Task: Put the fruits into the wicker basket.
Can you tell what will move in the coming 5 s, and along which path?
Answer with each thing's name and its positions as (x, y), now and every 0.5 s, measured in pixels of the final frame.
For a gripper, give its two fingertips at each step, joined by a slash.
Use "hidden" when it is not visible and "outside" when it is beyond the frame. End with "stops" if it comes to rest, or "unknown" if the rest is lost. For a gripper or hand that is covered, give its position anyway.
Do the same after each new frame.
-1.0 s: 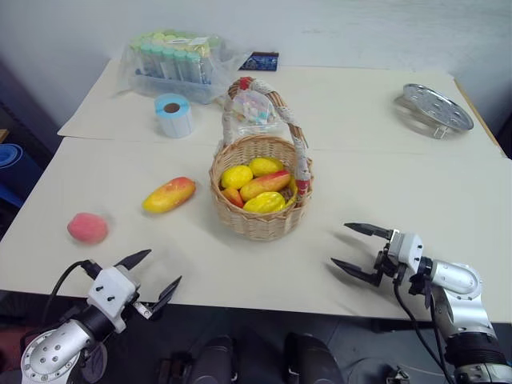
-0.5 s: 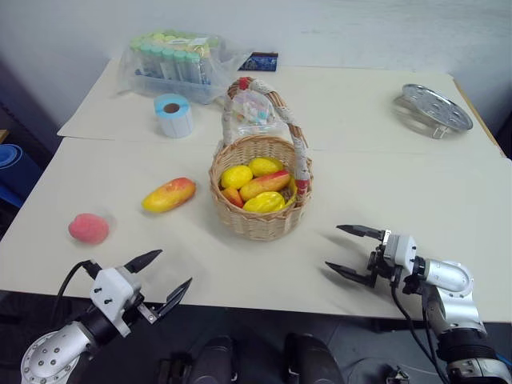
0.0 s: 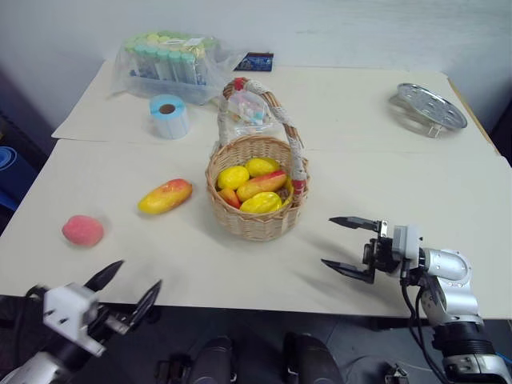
pink peach: (82, 230) (78, 234) (73, 238) (73, 238) (116, 200) (188, 171) (242, 178) (277, 182) (277, 182) (269, 182) (266, 182)
yellow-red mango: (166, 197) (161, 198) (155, 200) (154, 200) (160, 199) (159, 199) (156, 200) (159, 198) (158, 199) (149, 200) (153, 207)
wicker basket: (257, 176) (252, 177) (248, 177) (247, 178) (252, 177) (250, 177) (249, 177) (250, 177) (250, 177) (242, 177) (240, 177)
left gripper: (124, 260)/(162, 280) (83, 245)/(121, 257) (41, 230)/(79, 234) (74, 227)/(97, 232) (127, 191)/(146, 203) (145, 169)/(171, 188) (114, 187)/(145, 207) (33, 250)/(72, 254) (96, 182)/(129, 201) (145, 193)/(159, 212) (155, 201)/(168, 218)
right gripper: (329, 219)/(321, 259) (321, 214)/(314, 262) (314, 210)/(307, 264) (310, 208)/(302, 262) (339, 185)/(323, 230) (345, 180)/(327, 223) (329, 186)/(313, 233) (300, 198)/(289, 253) (288, 187)/(275, 245) (292, 192)/(277, 243) (294, 189)/(278, 241)

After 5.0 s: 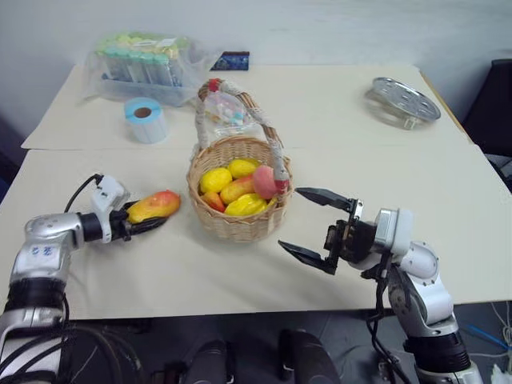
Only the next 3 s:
pink peach: (266, 182) (275, 182) (274, 179) (272, 178) (270, 178) (342, 162) (411, 162)
yellow-red mango: (153, 207) (193, 144) (230, 182) (229, 182) (226, 182) (298, 158) (373, 146)
wicker basket: (240, 177) (249, 177) (247, 177) (245, 175) (242, 174) (316, 152) (386, 147)
left gripper: (155, 201)/(168, 218) (194, 137)/(214, 163) (223, 160)/(240, 194) (185, 181)/(208, 217) (151, 186)/(180, 224) (190, 183)/(211, 218) (198, 182)/(217, 218)
right gripper: (294, 189)/(278, 241) (314, 158)/(288, 201) (308, 168)/(284, 203) (287, 166)/(273, 185) (269, 165)/(263, 171) (347, 147)/(340, 153) (422, 142)/(414, 145)

